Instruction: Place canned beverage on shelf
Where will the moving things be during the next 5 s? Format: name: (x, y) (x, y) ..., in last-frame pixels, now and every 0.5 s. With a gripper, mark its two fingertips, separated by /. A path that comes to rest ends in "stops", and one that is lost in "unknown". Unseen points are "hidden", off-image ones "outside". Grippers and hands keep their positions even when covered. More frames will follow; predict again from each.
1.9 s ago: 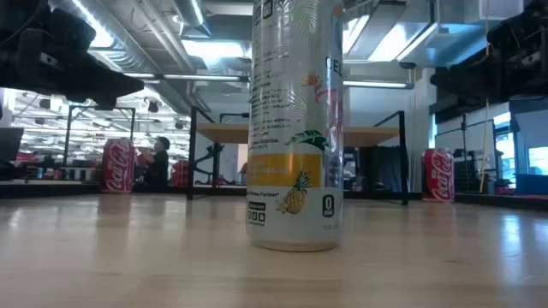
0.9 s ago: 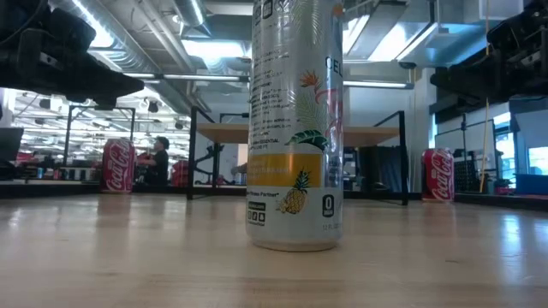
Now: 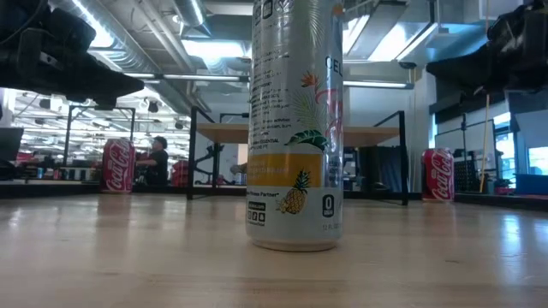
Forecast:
robot's left gripper: (145, 84)/(145, 84) (139, 9)/(139, 9) outside outside (150, 7)/(150, 7) (170, 44)/(168, 23) (176, 63)/(174, 41) (176, 65)/(175, 43) (176, 65)/(175, 43) (176, 65)/(175, 43) (177, 53)/(175, 30)
robot's right gripper: (427, 68)/(427, 68) (426, 73)/(426, 73) (422, 66)/(422, 66) (398, 54)/(398, 54) (354, 51)/(355, 53) (291, 48)/(300, 63) (280, 93)/(294, 101) (278, 116)/(299, 125) (277, 137)/(298, 143) (276, 140)/(295, 145) (287, 112)/(299, 119)

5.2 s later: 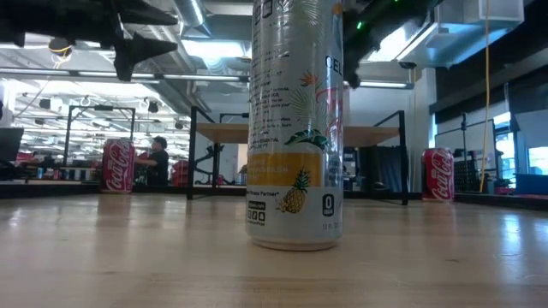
pink and white Spindrift can: (330, 99) (332, 62) (354, 92) (357, 104) stops
robot's left gripper: (179, 45)/(178, 22) (178, 24)/(178, 2) (178, 25)/(178, 3) (178, 25)/(179, 3) (178, 25)/(179, 3) (178, 24)/(179, 2) (182, 22)/outside outside (222, 2)/outside (215, 13)/outside outside
robot's right gripper: (292, 83)/(302, 93) (324, 35)/(331, 45) (342, 69)/(349, 75) (347, 85)/(353, 90) (347, 85)/(354, 90) (349, 50)/(357, 60) outside/(358, 19) outside outside/(456, 6) outside/(432, 27) outside/(376, 17)

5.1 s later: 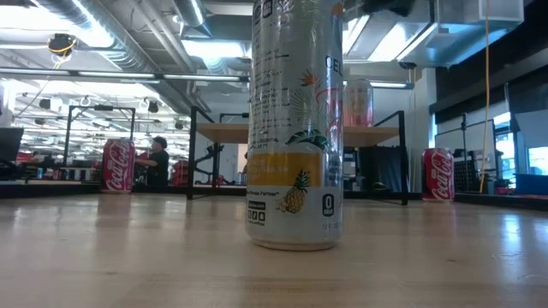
robot's right gripper: outside/(364, 12) outside outside/(325, 21) outside/(337, 37) (331, 5)/(333, 41) (339, 0)/(338, 41) (336, 5)/(336, 42) (335, 6)/(336, 42) (333, 2)/(334, 40) (333, 2)/(334, 41) outside/(345, 35)

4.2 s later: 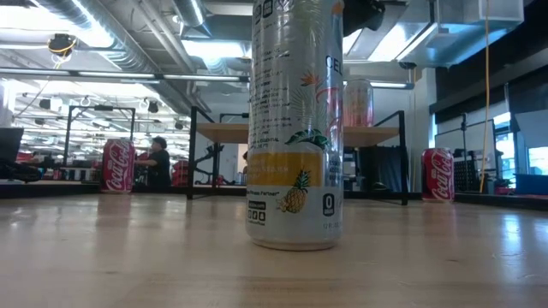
pink and white Spindrift can: hidden hidden hidden (144, 88) (186, 118) (229, 147) (224, 156) stops
robot's left gripper: outside outside outside (153, 91)/(139, 72) (229, 112)/(222, 99) (228, 147)/(217, 138) (231, 135)/(215, 120) (200, 43)/(187, 10) (132, 41)/outside (131, 36)/outside (131, 36)/outside
robot's right gripper: (333, 2)/(334, 41) (332, 2)/(334, 41) outside/(365, 20) outside/(381, 31) (394, 34)/(375, 63) (392, 36)/(375, 65) (392, 36)/(374, 65) (363, 22)/(350, 55) (262, 35)/(265, 68) (226, 91)/(238, 113) (219, 111)/(232, 129)

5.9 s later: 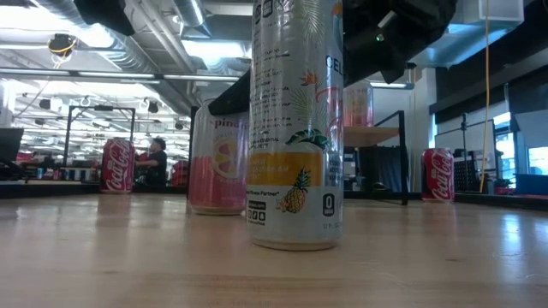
pink and white Spindrift can: (221, 156) (232, 137) (281, 82) (337, 57) (361, 89) (366, 97) stops
robot's left gripper: (133, 35)/outside (131, 33)/outside (128, 32)/outside (151, 21)/outside (153, 21)/outside (161, 13)/outside (163, 13)/outside (162, 13)/outside (173, 7)/outside (166, 37)/outside (193, 105)/(202, 30)
robot's right gripper: (220, 121)/(232, 135) (226, 108)/(240, 125) (276, 32)/(287, 56) (345, 29)/(357, 44) (353, 68)/(365, 75) (353, 77)/(366, 83) (353, 78)/(368, 85) (352, 70)/(369, 76) (356, 9)/(364, 34) outside/(368, 24) (372, 73)/(361, 106)

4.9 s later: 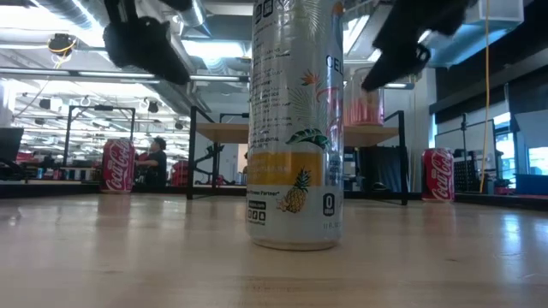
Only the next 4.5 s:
tall white Celsius can: (296, 122) (295, 122) (301, 121) (312, 121) (314, 121) (312, 121) (317, 62) (280, 15) (291, 50) (312, 80)
robot's left gripper: (188, 88)/(189, 18) (203, 147)/(246, 74) (212, 147)/(261, 85) (214, 147)/(263, 86) (179, 102)/(217, 8) (224, 82)/outside outside outside (193, 8)/outside (198, 18)/outside
robot's right gripper: (377, 52)/(367, 90) (335, 108)/(330, 139) (341, 101)/(333, 140) (376, 81)/(350, 133) outside/(308, 37) (297, 3)/(284, 72) outside/(293, 21) outside (283, 16)/(289, 30) (303, 56)/(306, 65)

